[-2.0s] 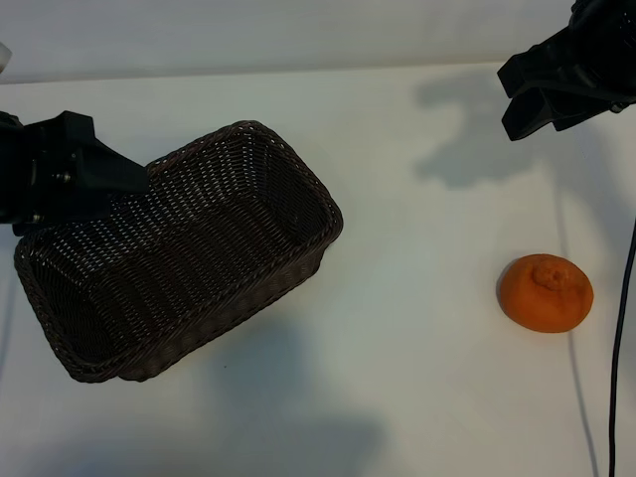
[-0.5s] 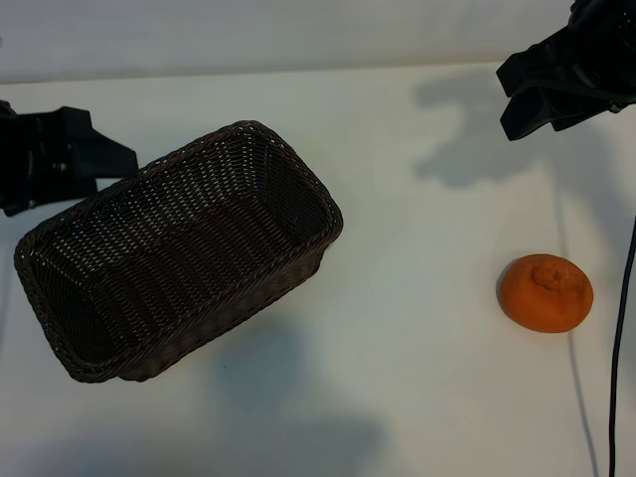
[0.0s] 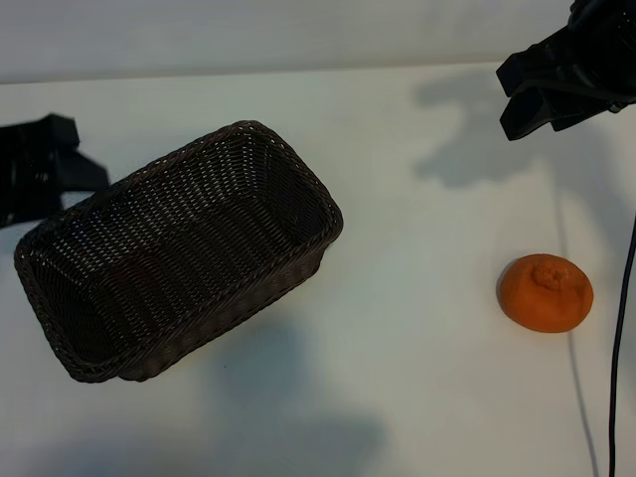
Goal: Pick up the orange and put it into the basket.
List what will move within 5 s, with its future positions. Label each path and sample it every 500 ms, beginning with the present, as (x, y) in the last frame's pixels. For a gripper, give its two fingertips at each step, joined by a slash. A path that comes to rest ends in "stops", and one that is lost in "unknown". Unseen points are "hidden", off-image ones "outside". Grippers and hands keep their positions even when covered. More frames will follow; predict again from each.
dark brown wicker basket: (179, 252) (179, 252) (179, 252) (179, 252) (179, 252) (180, 253) (183, 256) (185, 256) (178, 237) (174, 195) (199, 201)
robot's left gripper: (59, 204)/(102, 181) (4, 256)/(56, 234) outside/(21, 240) outside/(20, 240) outside/(38, 280) (7, 309)/(55, 282) (43, 323)/(86, 298) (61, 312)/(73, 305) (33, 255)/(46, 248) (11, 210)/(26, 205) (74, 205)/(86, 202)

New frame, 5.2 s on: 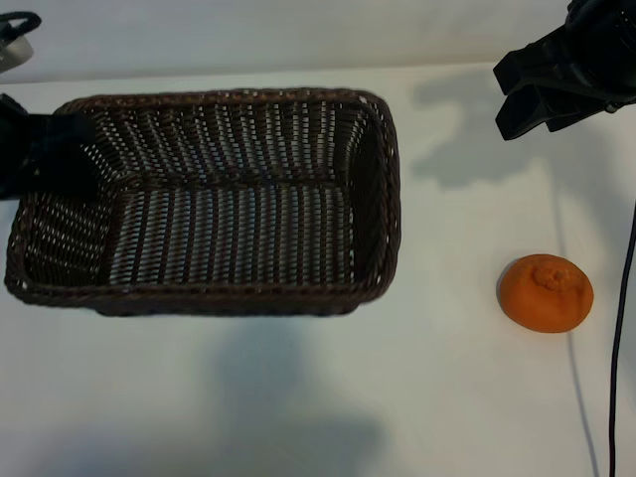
dark brown wicker basket: (207, 203) (246, 202) (285, 201) (307, 200) (308, 198) (308, 200) (308, 208) stops
robot's left gripper: (81, 195)/(92, 192) (141, 186)/(152, 183) (186, 206)/(197, 202) (194, 199)/(204, 195) (193, 196)/(204, 193) (196, 205)/(206, 201) (196, 204)/(206, 201) (189, 211)/(221, 200) (187, 227)/(221, 215) (178, 238)/(212, 228) (124, 198)/(164, 192)

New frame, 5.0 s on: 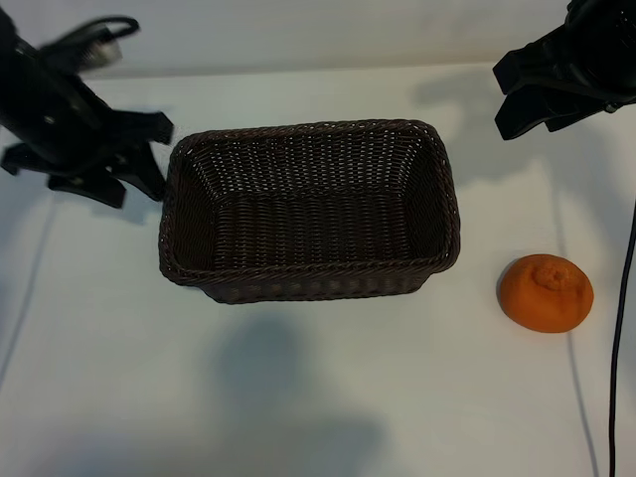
robot's left gripper: (124, 198)/(164, 192) (67, 174)/(109, 165) (119, 200)/(156, 191) (142, 211)/(179, 203) (143, 209)/(179, 203) (143, 206)/(179, 200) (143, 203)/(179, 197) (143, 202)/(179, 196) (144, 196)/(180, 189) stops
robot's right gripper: (506, 128)/(545, 122) (506, 127)/(544, 121) (506, 127)/(544, 121) (506, 127)/(544, 121) (505, 127)/(544, 121) (523, 133)/(561, 122) (556, 136)/(596, 120) (559, 230)/(596, 216) (566, 243)/(603, 228) (554, 244)/(591, 231) (541, 273)/(577, 262)

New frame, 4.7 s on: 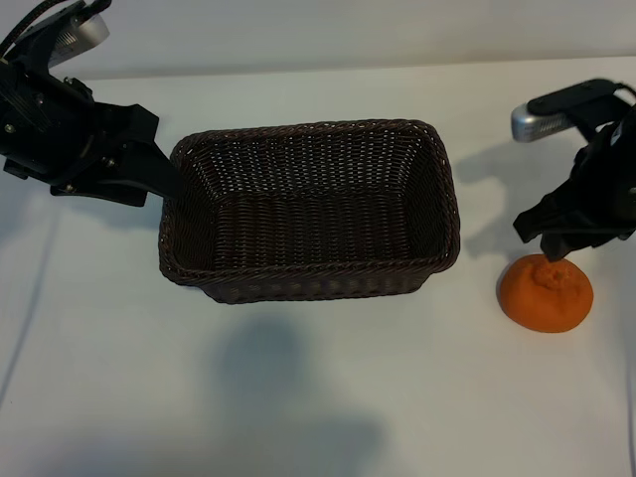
orange: (546, 293) (546, 293) (558, 279) (571, 265) (583, 251) (582, 200) (570, 163) (531, 158) (443, 171) (347, 184) (341, 191)
robot's right gripper: (552, 252)/(589, 240) (538, 277)/(572, 266) (532, 290)/(565, 279) (553, 292)/(561, 290) (587, 234)/(595, 231) (595, 147)/(604, 144) (584, 144)/(593, 142) (544, 131)/(552, 129) (393, 134)/(401, 130) (325, 166)/(332, 162) (336, 157)/(343, 152)

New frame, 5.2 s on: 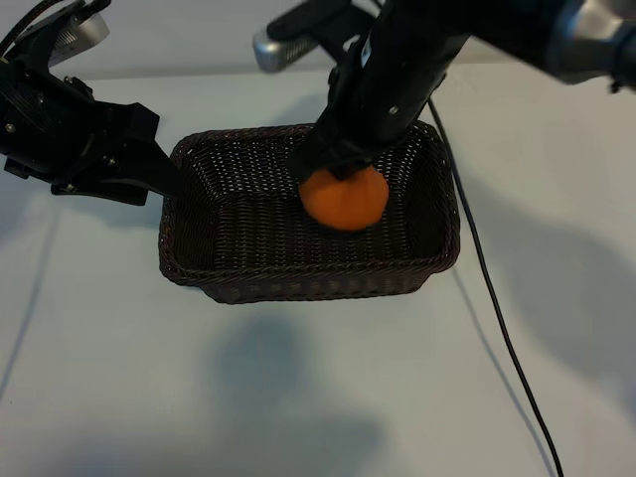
orange: (344, 194) (344, 230) (342, 237) (341, 243) stops
robot's right gripper: (336, 172)/(342, 168) (335, 214)/(341, 209) (328, 222)/(341, 213) (317, 239)/(352, 216) (328, 202)/(364, 178) (347, 188)/(381, 163) (383, 156)/(418, 127) (533, 178)/(573, 158) (580, 196)/(623, 184) (589, 185)/(633, 173) (597, 176)/outside

